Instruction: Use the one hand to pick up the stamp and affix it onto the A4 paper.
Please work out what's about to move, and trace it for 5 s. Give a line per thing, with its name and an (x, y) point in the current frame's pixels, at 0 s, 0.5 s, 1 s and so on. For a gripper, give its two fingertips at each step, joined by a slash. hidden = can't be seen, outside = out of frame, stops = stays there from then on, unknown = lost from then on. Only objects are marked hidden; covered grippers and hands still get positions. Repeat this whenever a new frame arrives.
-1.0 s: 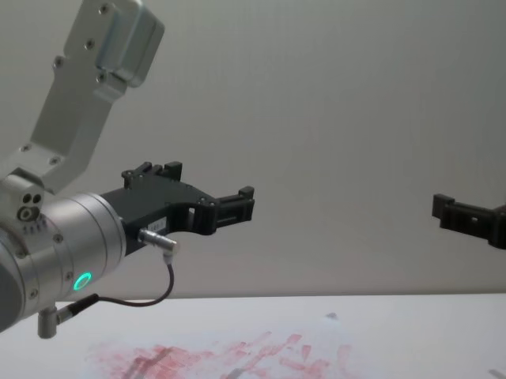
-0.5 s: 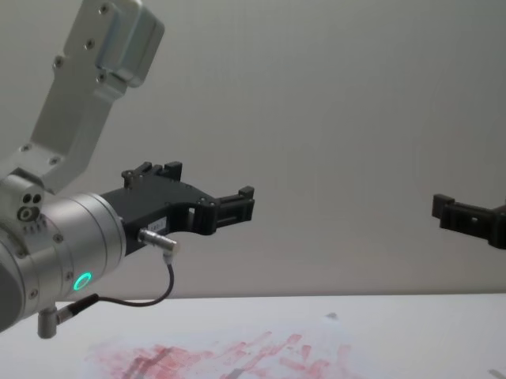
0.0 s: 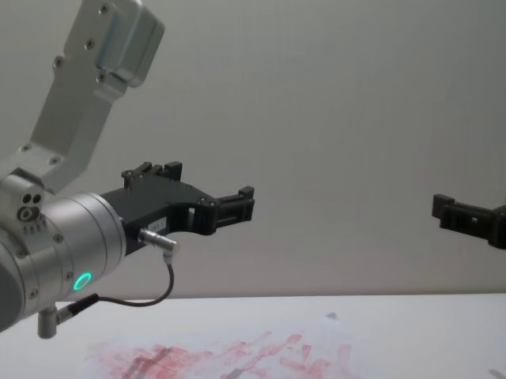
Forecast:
wooden block stamp: hidden hidden hidden hidden hidden hidden hidden hidden hidden (471, 294) (413, 318)
right gripper: (439, 205)/(504, 184) (439, 205)/(504, 184) (460, 230)/(504, 208) (487, 261)/(504, 238) outside outside outside outside outside (464, 297)/(488, 288) (406, 322)/(429, 313)

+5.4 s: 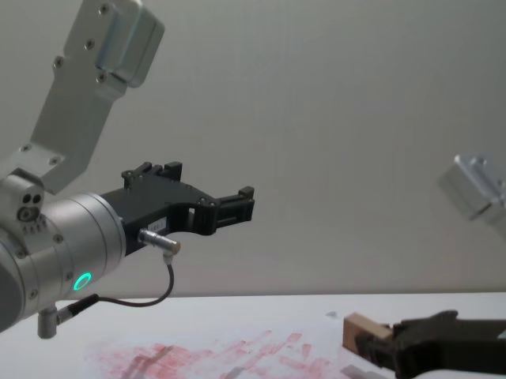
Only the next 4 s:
wooden block stamp: (367, 338) (361, 364) (355, 329) (390, 250) hidden hidden hidden hidden hidden
right gripper: (361, 343)/(383, 333) (355, 369)/(377, 358) (349, 332)/(372, 323) (383, 252)/(408, 246) outside outside outside outside outside

